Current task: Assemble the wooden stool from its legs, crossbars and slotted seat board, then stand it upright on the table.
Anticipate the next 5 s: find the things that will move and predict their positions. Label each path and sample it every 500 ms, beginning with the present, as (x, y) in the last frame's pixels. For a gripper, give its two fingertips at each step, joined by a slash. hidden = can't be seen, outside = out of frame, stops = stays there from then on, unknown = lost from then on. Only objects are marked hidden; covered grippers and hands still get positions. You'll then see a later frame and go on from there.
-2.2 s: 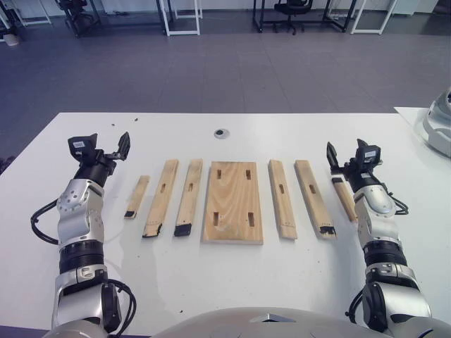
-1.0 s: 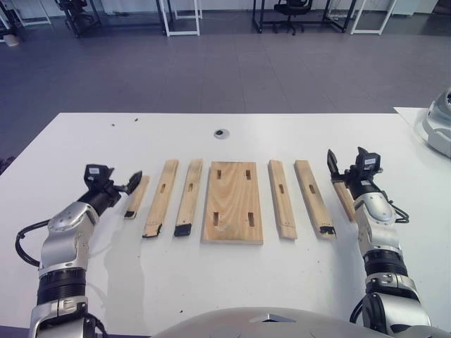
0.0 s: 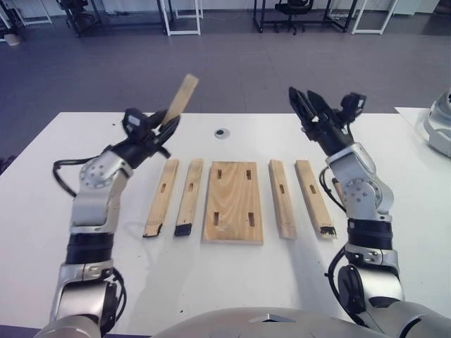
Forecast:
short wooden crossbar: (178, 103) (219, 102) (256, 118) (289, 158) (303, 174) (299, 175) (301, 172) (302, 172) (298, 142) (281, 138) (262, 141)
plain wooden leg: (283, 199) (283, 199) (283, 199) (283, 199) (285, 199) (292, 198) (296, 196) (297, 195) (288, 158) (266, 149) (241, 148)
wooden leg with black patch: (315, 199) (315, 199) (315, 199) (315, 199) (315, 199) (315, 199) (316, 199) (321, 199) (327, 201) stops
left gripper: (168, 111)/(180, 116) (207, 107)/(217, 116) (216, 105)/(227, 117) (179, 108)/(198, 119) (162, 112)/(184, 122) (164, 115)/(185, 126) (165, 117)/(186, 127) (167, 118)/(187, 128) (179, 115)/(194, 115) (191, 118)/(202, 114) (203, 122)/(211, 118)
right gripper: (290, 87)/(308, 90) (265, 78)/(279, 81) (264, 91)/(275, 95) (297, 138)/(307, 141) (308, 156)/(317, 158) (295, 158)/(303, 158) (288, 176)/(304, 173) (286, 194)/(306, 189) (283, 166)/(300, 158) (265, 160)/(282, 150) (244, 163)/(262, 151)

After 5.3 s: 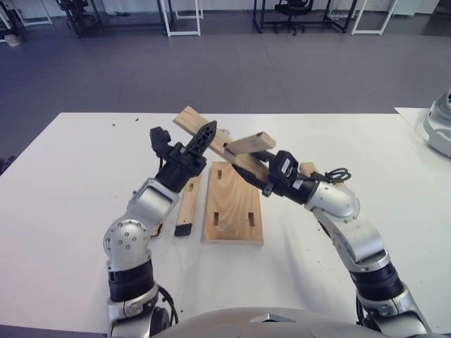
short wooden crossbar: (250, 144) (232, 160) (213, 176) (201, 189) (213, 188) (224, 183) (214, 174) (206, 170) (225, 171) (234, 169) (249, 173)
slotted wooden seat board: (233, 203) (233, 203) (233, 203) (233, 202) (231, 199) (234, 193) (231, 190) (228, 188) (233, 185) (236, 180) (242, 182)
plain wooden leg: (226, 147) (205, 165) (183, 182) (167, 194) (174, 183) (186, 173) (179, 170) (173, 170) (191, 160) (199, 155) (213, 168)
left gripper: (209, 124)/(216, 120) (189, 144)/(195, 140) (169, 163)/(175, 160) (154, 177)/(161, 174) (164, 167)/(175, 164) (175, 157)/(190, 155) (169, 153)/(180, 151) (161, 152)/(171, 152) (183, 144)/(198, 144) (196, 141)/(213, 140) (198, 138)/(226, 143)
right gripper: (232, 165)/(250, 151) (243, 183)/(260, 165) (254, 201)/(270, 180) (260, 216)/(275, 191) (252, 216)/(266, 189) (248, 203)/(266, 179) (248, 199)/(264, 175) (252, 200)/(268, 176) (253, 198)/(269, 175) (256, 194)/(273, 171) (276, 173)/(297, 152)

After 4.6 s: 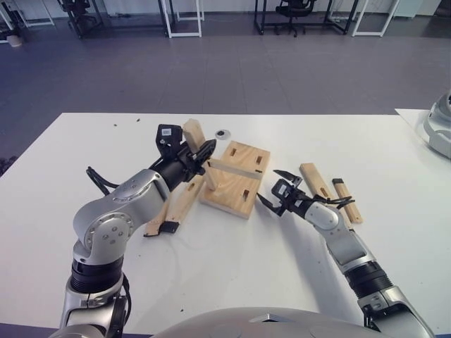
short wooden crossbar: (235, 169) (253, 174) (253, 174) (252, 173) (252, 173) (251, 173) (250, 173) (249, 173) (249, 180) (249, 187) (248, 194)
wooden leg with black taped end: (185, 198) (187, 196) (186, 163) (185, 130) (183, 97) (225, 122) (267, 147) (309, 172) (299, 170) (290, 169) (281, 167)
slotted wooden seat board: (237, 180) (244, 182) (244, 182) (243, 182) (243, 182) (243, 182) (242, 182) (242, 182) (238, 189) (234, 196) (230, 202)
plain wooden leg: (200, 154) (216, 171) (216, 171) (215, 171) (214, 170) (214, 171) (214, 171) (214, 171) (218, 182) (222, 192) (227, 203)
left gripper: (199, 140)/(216, 139) (198, 137)/(228, 144) (188, 128)/(214, 135) (179, 119)/(199, 127) (169, 111)/(184, 119) (167, 108)/(187, 121) (164, 106)/(191, 123) (162, 104)/(195, 125) (181, 119)/(212, 137) (199, 133)/(230, 150) (218, 147)/(247, 162)
right gripper: (256, 193)/(273, 170) (281, 168)/(303, 147) (285, 138)/(307, 123) (289, 108)/(312, 98) (292, 77)/(316, 74) (306, 98)/(326, 97) (320, 118)/(336, 120) (334, 139)/(345, 143) (309, 148)/(326, 150) (285, 157)/(307, 156) (260, 166)/(288, 163)

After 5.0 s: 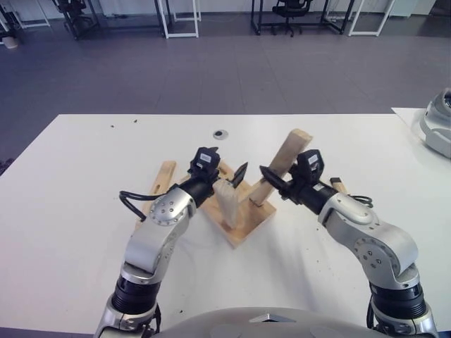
short wooden crossbar: (248, 194) (248, 190) (247, 187) (248, 186) (251, 187) (250, 187) (252, 192) (255, 198) (233, 214) (224, 217) (224, 186)
wooden leg with black taped end: (281, 167) (285, 172) (288, 178) (289, 179) (292, 179) (290, 179) (293, 183) (297, 188) (276, 216) (261, 230) (235, 204)
slotted wooden seat board: (230, 202) (235, 197) (241, 193) (242, 192) (244, 192) (243, 193) (244, 196) (246, 201) (238, 215) (241, 221) (250, 208)
plain wooden leg: (227, 203) (219, 193) (212, 184) (211, 182) (214, 184) (213, 184) (215, 189) (217, 195) (193, 201) (189, 193) (210, 160)
left gripper: (218, 147)/(247, 162) (209, 154)/(234, 174) (200, 161)/(220, 186) (174, 130)/(203, 146) (168, 101)/(201, 109) (189, 113)/(218, 117) (186, 77)/(217, 83) (176, 26)/(211, 35) (165, 146)/(182, 174) (187, 218)/(194, 253) (187, 184)/(198, 211)
right gripper: (260, 166)/(288, 163) (268, 182)/(289, 174) (276, 198)/(290, 184) (307, 138)/(321, 134) (315, 111)/(329, 111) (305, 116)/(315, 120) (320, 99)/(331, 105) (342, 76)/(355, 83) (285, 170)/(291, 158) (267, 198)/(273, 180) (291, 177)/(298, 164)

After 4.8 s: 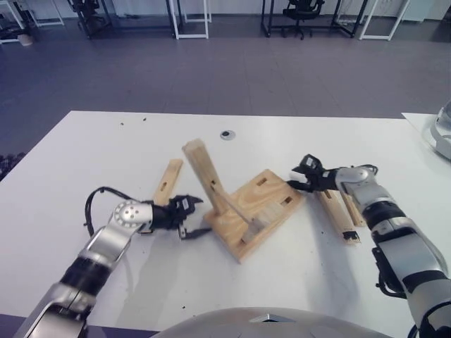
short wooden crossbar: (232, 204) (211, 161) (233, 142) (242, 146) stops
wooden leg with black taped end: (261, 223) (195, 177) (206, 144) (214, 141) stops
slotted wooden seat board: (253, 213) (246, 199) (248, 201) (244, 207) stops
plain wooden leg: (205, 176) (217, 137) (258, 131) (272, 139) stops
short wooden crossbar with black tape: (350, 204) (349, 201) (347, 201) (347, 201) (345, 200) (338, 174) (332, 148) (310, 128) (229, 135) (147, 142) (137, 167)
left gripper: (203, 201)/(213, 229) (163, 158)/(177, 184) (200, 163)/(214, 186) (195, 156)/(212, 175) (165, 144)/(193, 158) (168, 124)/(197, 135) (170, 103)/(202, 113) (167, 89)/(198, 98) (141, 104)/(163, 110) (115, 118)/(128, 123) (118, 148)/(128, 151)
right gripper: (286, 182)/(292, 170) (297, 168)/(307, 155) (273, 193)/(275, 177) (292, 166)/(306, 154) (332, 192)/(350, 189) (327, 169)/(343, 164) (322, 147)/(336, 139) (314, 130)/(328, 120) (294, 134)/(310, 120) (275, 139)/(293, 120) (276, 156)/(294, 141)

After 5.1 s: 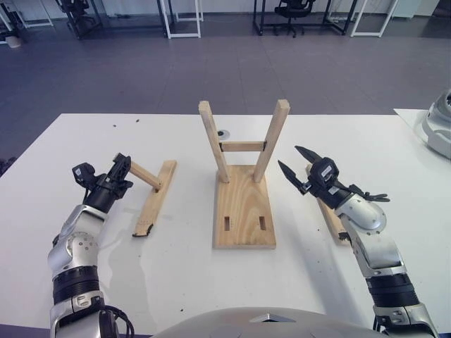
wooden leg with black-edged tip: (156, 198) (152, 199) (152, 199) (152, 198) (151, 197) (148, 193) (149, 192) (140, 173) (123, 142) (217, 70) (246, 92)
short wooden crossbar with black tape: (138, 173) (133, 172) (134, 172) (135, 173) (138, 172) (143, 170) (143, 169) (127, 151) (103, 123) (178, 52) (219, 78)
left gripper: (121, 154)/(130, 157) (113, 153)/(123, 156) (116, 153)/(125, 156) (119, 154)/(128, 157) (124, 155)/(133, 158) (134, 156)/(142, 157) (140, 173)/(152, 176) (128, 174)/(144, 179) (106, 157)/(123, 162) (184, 93)/(204, 111) (209, 107)/(225, 128)
right gripper: (278, 160)/(295, 146) (277, 160)/(294, 146) (276, 160)/(293, 146) (275, 161)/(292, 147) (274, 162)/(291, 148) (273, 163)/(288, 149) (271, 164)/(287, 148) (279, 145)/(297, 132) (294, 115)/(313, 106) (268, 10)/(281, 15) (288, 21)/(300, 25)

